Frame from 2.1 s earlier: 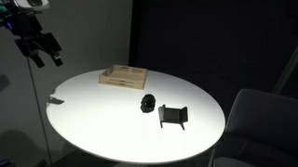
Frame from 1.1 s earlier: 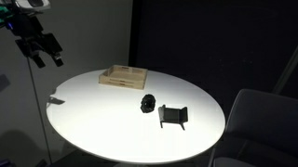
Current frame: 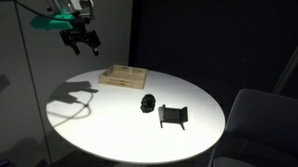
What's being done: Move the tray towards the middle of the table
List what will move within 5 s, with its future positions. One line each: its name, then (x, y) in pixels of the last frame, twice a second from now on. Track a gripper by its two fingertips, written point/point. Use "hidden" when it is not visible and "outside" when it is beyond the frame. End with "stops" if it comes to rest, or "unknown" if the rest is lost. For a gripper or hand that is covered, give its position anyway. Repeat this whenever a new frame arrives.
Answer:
gripper: (96, 56)/(79, 55) (111, 56)/(95, 54) (118, 56)/(103, 54) (117, 56)/(102, 54) (121, 51)/(106, 50) (125, 58)/(111, 56) (127, 65)/(113, 62) (128, 72)/(114, 69) (130, 76)/(116, 74) (131, 77)/(117, 76) (131, 77)/(118, 76)

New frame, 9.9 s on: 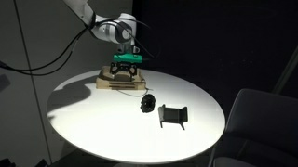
wooden tray: (122, 78) (120, 78) (120, 79) (121, 79) (120, 79) (120, 79) (119, 80) (117, 82) (115, 84) (114, 85) (113, 86)
gripper: (130, 82)/(115, 81) (128, 82)/(114, 81) (129, 83)/(114, 83) (130, 84)/(115, 82) (129, 84)/(115, 81) (129, 87)/(114, 84) (128, 88)/(113, 86) (122, 90)/(107, 87) (115, 92)/(100, 89) (109, 94)/(95, 91) (106, 94)/(93, 90)

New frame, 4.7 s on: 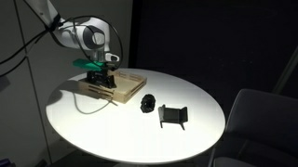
gripper: (107, 94)/(94, 91) (105, 93)/(92, 89) (107, 90)/(94, 86) (119, 75)/(106, 73) (121, 63)/(108, 62) (109, 56)/(97, 52) (106, 49)/(93, 47) (115, 50)/(101, 49) (120, 51)/(105, 49) stops

